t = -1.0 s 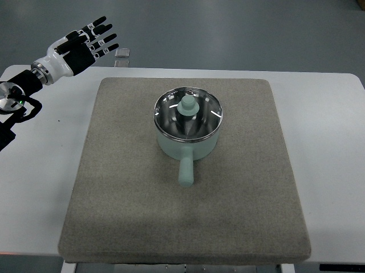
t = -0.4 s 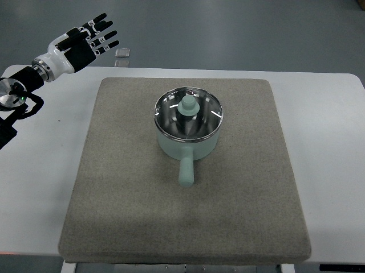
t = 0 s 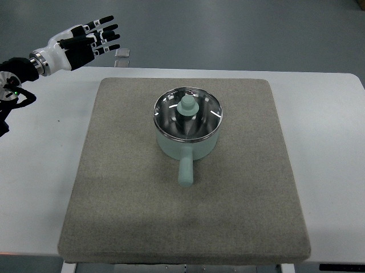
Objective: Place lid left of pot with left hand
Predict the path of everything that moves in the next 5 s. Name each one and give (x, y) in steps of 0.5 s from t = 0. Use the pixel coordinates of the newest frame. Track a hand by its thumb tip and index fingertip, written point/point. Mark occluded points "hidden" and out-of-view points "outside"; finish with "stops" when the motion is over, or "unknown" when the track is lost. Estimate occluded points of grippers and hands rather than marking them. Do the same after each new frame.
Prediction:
glass lid with mint green knob: (188, 113) (188, 113) (188, 113) (188, 113) (188, 113) (188, 113) (188, 113) (189, 113) (190, 113) (190, 113) (189, 106)
black and white five-fingered robot hand: (94, 40)/(113, 18) (134, 58)/(137, 27) (158, 74)/(175, 29) (164, 94)/(198, 52) (175, 112)/(217, 81) (174, 115)/(215, 89) (175, 114)/(208, 96) (179, 112)/(203, 100) (184, 109)/(198, 103) (185, 109)/(198, 103) (184, 101)/(198, 94)

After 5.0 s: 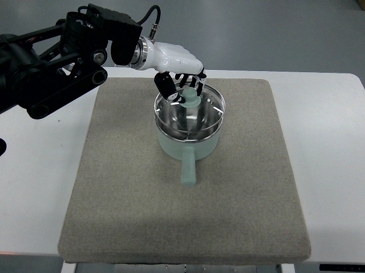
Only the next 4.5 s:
glass lid with mint green knob: (190, 106) (143, 73) (113, 94) (115, 121) (117, 123) stops
black and white five-fingered robot hand: (185, 102)/(198, 95) (137, 68)/(150, 60) (108, 90)/(120, 81) (109, 118)/(119, 108) (106, 123)/(130, 95) (117, 106)/(127, 59) (103, 71)/(97, 42) (66, 50)/(78, 25) (53, 32)/(67, 8) (55, 27)/(75, 9)

